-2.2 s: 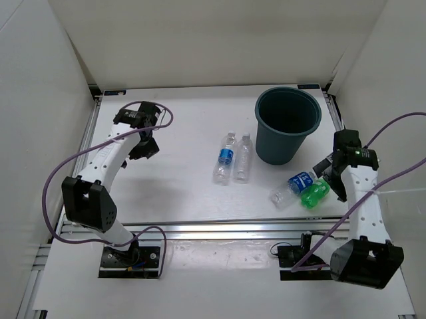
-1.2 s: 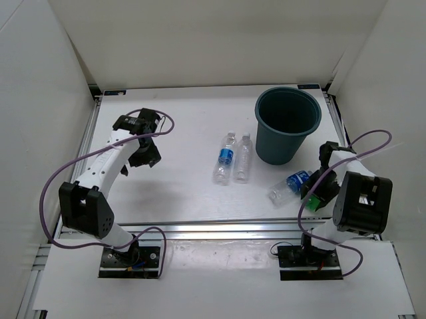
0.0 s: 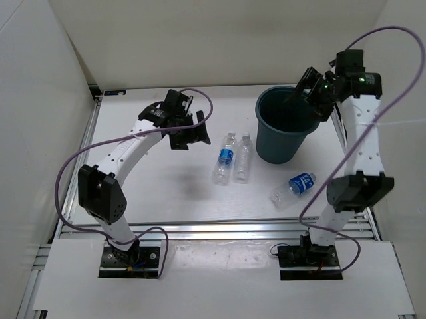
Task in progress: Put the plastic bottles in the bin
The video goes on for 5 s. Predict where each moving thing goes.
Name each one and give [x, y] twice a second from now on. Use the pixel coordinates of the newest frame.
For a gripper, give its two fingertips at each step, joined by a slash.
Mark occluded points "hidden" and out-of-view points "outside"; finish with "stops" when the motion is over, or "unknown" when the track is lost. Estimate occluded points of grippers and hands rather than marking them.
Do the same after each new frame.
slim bottle with light blue label: [225, 158] [224, 158] [222, 135] [229, 75] [263, 82] [287, 121] [292, 123] [292, 119] stops
wide bottle with dark blue label: [294, 189] [294, 189] [293, 188] [292, 188] [292, 188] [293, 188] [292, 187] [292, 186] [302, 138] [307, 90] [291, 103]
robot's left gripper: [189, 148]/[209, 142] [216, 154]/[235, 151] [217, 161]/[228, 160] [229, 55]/[243, 51] [262, 82]/[277, 76] [253, 77]/[273, 76] [177, 132]/[198, 129] [166, 147]/[188, 143] [162, 148]/[184, 143] [173, 153]/[194, 148] [188, 138]/[208, 133]
robot's right gripper: [286, 101]/[305, 116] [293, 104]/[311, 120] [290, 105]/[308, 122] [293, 106]/[311, 123] [302, 101]/[322, 118] [300, 131]/[316, 151] [288, 165]/[299, 187] [279, 180]/[293, 198] [284, 169]/[292, 180] [296, 78]/[305, 89] [284, 90]/[305, 105]

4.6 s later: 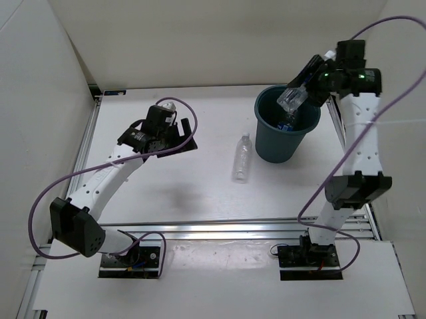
wide bottle with dark blue label: [304, 85] [286, 110] [276, 124] [276, 124] [280, 122] stops
clear unlabelled bottle: [242, 158] [242, 158] [242, 158] [236, 147] [239, 112] [226, 167] [247, 183] [274, 186] [293, 187] [306, 183] [315, 176]
robot's left gripper: [175, 152]/[196, 147] [204, 131]/[223, 126] [232, 152]/[248, 149] [236, 161]/[246, 159] [231, 99]/[239, 98] [240, 76]/[251, 75] [213, 155]/[230, 151] [220, 154]/[237, 152] [211, 165]/[229, 161] [209, 170]/[227, 165] [208, 172]/[226, 166]
robot's right gripper: [287, 86]/[300, 98] [297, 84]/[319, 100] [298, 97]/[317, 114] [298, 99]/[317, 115] [295, 96]/[314, 113] [298, 95]/[315, 113] [297, 99]/[315, 117] [311, 138]/[319, 146] [312, 198]/[312, 198] [304, 203]/[304, 203] [313, 175]/[313, 176]

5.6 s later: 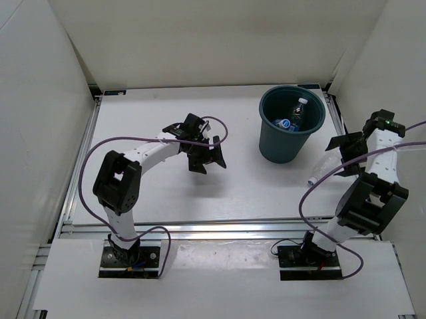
clear unlabelled bottle: [326, 167] [322, 167] [323, 162] [331, 159] hidden hidden [376, 214] stops
robot's left gripper: [207, 172]/[225, 167] [202, 167]/[220, 160] [195, 163]/[212, 155] [193, 163]/[211, 155] [191, 159]/[208, 151] [189, 160]/[206, 151] [189, 161]/[206, 152] [187, 171]/[205, 161] [185, 175]/[202, 165] [179, 180]/[196, 169] [177, 186]/[193, 175]
robot's right gripper: [327, 152]/[335, 174] [328, 159]/[340, 178] [317, 158]/[331, 173] [315, 173]/[319, 177] [321, 171]/[322, 172] [325, 171]/[341, 188] [349, 184]/[366, 197] [353, 198]/[374, 205] [334, 189]/[358, 189] [340, 191]/[363, 187] [360, 202]/[385, 199]

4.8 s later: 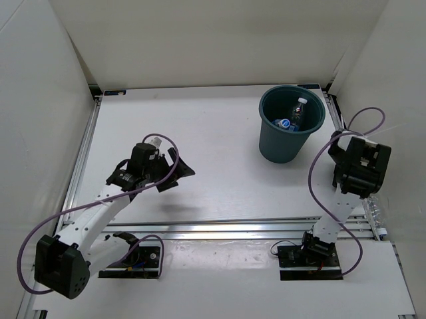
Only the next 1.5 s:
robot's left gripper: [178, 183]/[193, 172] [177, 189]/[192, 177] [177, 196]/[191, 184] [179, 189]/[194, 177]
robot's right gripper: [350, 195]/[374, 192] [367, 204]/[391, 201] [372, 210]/[373, 210] [369, 210]/[369, 210]

